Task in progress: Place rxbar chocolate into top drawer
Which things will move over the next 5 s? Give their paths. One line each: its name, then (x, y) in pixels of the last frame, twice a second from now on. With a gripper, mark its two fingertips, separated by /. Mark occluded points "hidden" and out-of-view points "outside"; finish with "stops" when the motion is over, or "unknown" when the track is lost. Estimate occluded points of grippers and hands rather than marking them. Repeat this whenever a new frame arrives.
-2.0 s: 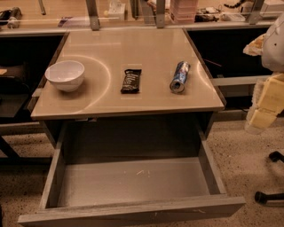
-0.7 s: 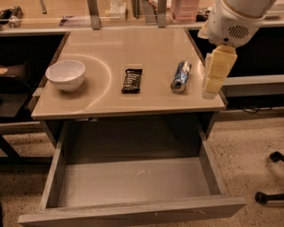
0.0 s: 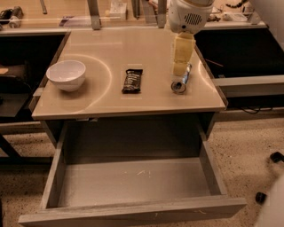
robot gripper with yellow fingers: (177, 81)/(168, 27) (171, 78)/(162, 26) (162, 77)/(155, 28) (155, 76)/(149, 30) (149, 79)/(144, 35) (145, 83)/(139, 42) (145, 87)/(140, 47) (139, 95)/(135, 54) (136, 98)/(132, 59) (133, 98)/(130, 63) (132, 97)/(129, 67)

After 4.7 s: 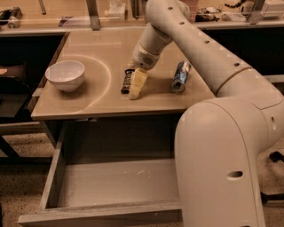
black chocolate RXBAR: (131, 81) (132, 82) (132, 82) (132, 83) (134, 85) (136, 87) (136, 93) (136, 100) (138, 109) (137, 128) (135, 144)
robot gripper with yellow fingers: (133, 98)/(130, 65) (131, 96)/(129, 69) (130, 93)/(129, 73) (130, 93)/(129, 76) (131, 95)/(130, 78) (133, 97)/(132, 80) (133, 103)/(132, 85) (133, 111)/(133, 92) (134, 120)/(134, 101) (132, 139)/(133, 121) (130, 154)/(130, 139)

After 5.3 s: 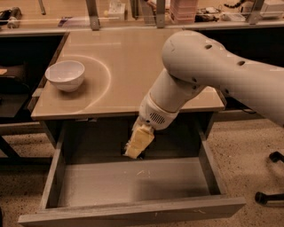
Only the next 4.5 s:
black chocolate RXBAR: (135, 147) (130, 159) (125, 163) (124, 164) (125, 168) (127, 170) stops
robot gripper with yellow fingers: (130, 157)/(130, 141) (124, 167)/(124, 154) (120, 171)/(121, 158) (119, 172)/(120, 160) (120, 175)/(121, 164) (122, 177)/(122, 166) (122, 178)/(122, 167) (121, 179)/(124, 165) (121, 182)/(127, 160) (120, 184)/(129, 156)

